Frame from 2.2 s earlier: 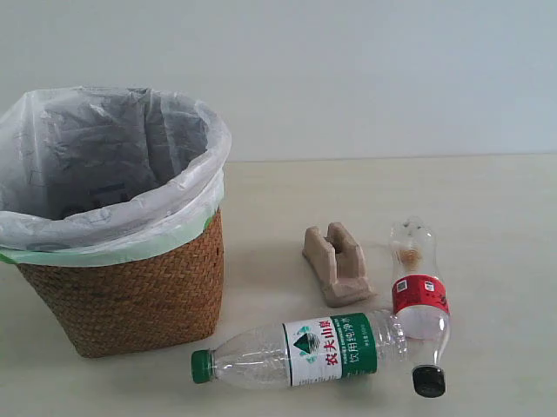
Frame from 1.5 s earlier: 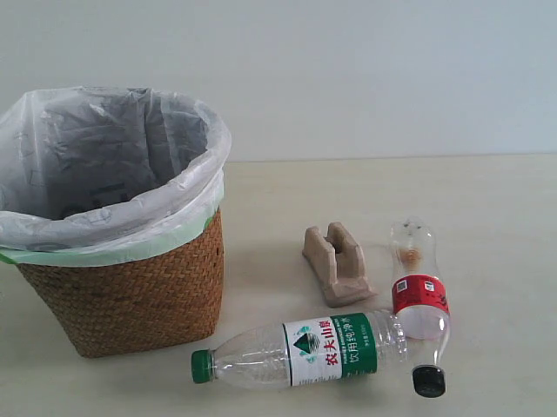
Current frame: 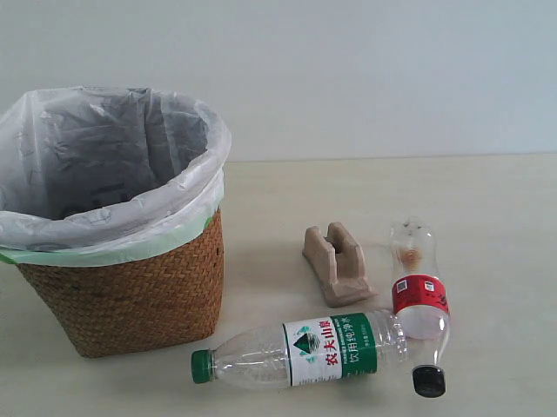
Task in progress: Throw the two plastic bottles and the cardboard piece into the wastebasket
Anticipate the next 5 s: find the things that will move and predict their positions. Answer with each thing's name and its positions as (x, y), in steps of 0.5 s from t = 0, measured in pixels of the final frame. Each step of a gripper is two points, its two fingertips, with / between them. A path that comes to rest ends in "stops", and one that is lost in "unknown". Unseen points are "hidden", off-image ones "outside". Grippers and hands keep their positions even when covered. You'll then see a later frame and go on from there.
clear bottle with red label and black cap: (420, 302) (420, 302) (420, 302) (422, 302) (424, 301) (434, 272) (427, 155) (427, 140) (364, 161) (242, 168) (120, 175)
robot's right gripper: outside (551, 140)/(552, 140) (404, 222)/(466, 240) (396, 272)/(452, 286) (394, 301)/(448, 313) (394, 286)/(438, 293) (396, 142)/(438, 156) (386, 127)/(426, 137) (426, 161)/(472, 173) (318, 127)/(359, 141) (159, 4)/(244, 54)

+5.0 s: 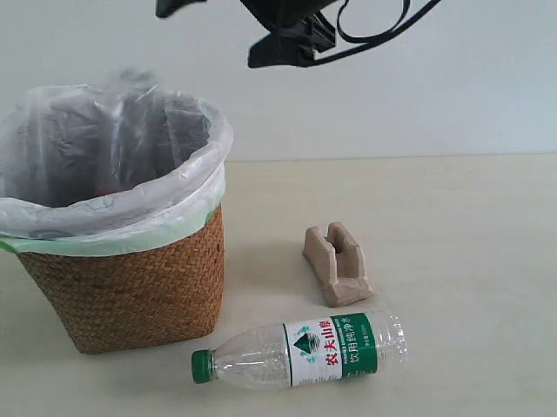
beige molded cardboard piece: (338, 264) (338, 264) (338, 264) (338, 264) (336, 267) (375, 198) (385, 196) (366, 179) (368, 120) (434, 106) (427, 116)
robot's right gripper: (159, 4)/(244, 54) (325, 117)/(375, 113) (354, 226)/(403, 214) (307, 251)/(358, 239) (319, 268)/(340, 262) (353, 193)/(376, 192) (368, 186)/(393, 185) (345, 185)/(370, 184) (335, 113)/(360, 114) (393, 82)/(420, 83) (500, 124)/(531, 115)

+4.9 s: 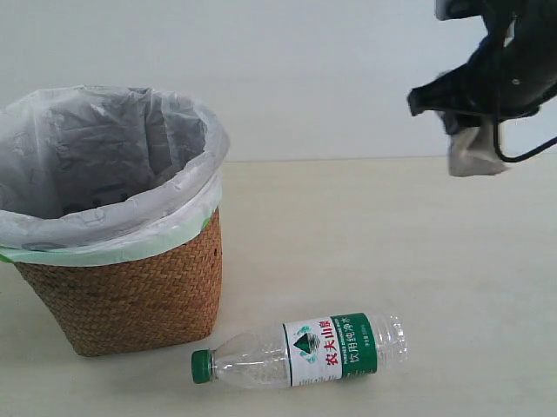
beige molded cardboard piece: (473, 130) (239, 60) hidden hidden hidden hidden hidden hidden hidden hidden hidden
clear water bottle with green label and cap: (304, 351) (304, 351) (304, 351) (304, 351) (304, 351) (304, 351) (309, 348) (321, 313) (370, 199) (424, 104) (448, 110)
robot's right gripper: (454, 125)/(483, 120) (303, 82)/(327, 87) (201, 18)/(260, 34) (322, 94)/(367, 88) (356, 246)/(391, 227) (323, 336)/(341, 293) (346, 383)/(360, 329) (355, 395)/(365, 351) (366, 260)/(394, 224) (397, 150)/(447, 140) (395, 166)/(442, 162)

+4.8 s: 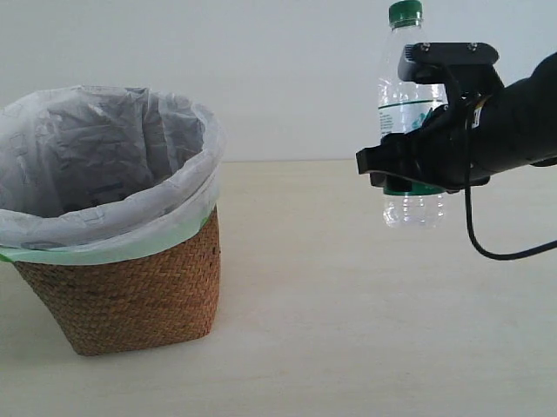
clear water bottle with green label and cap: (412, 120) (488, 101) (422, 115) (98, 182) (90, 248) stops
robot's right gripper: (376, 178)/(423, 174) (476, 157)/(528, 154) (405, 148)/(452, 141) (262, 4)/(330, 5) (424, 122)/(430, 121) (469, 192)/(475, 192) (539, 158)/(545, 158) outside outside outside outside

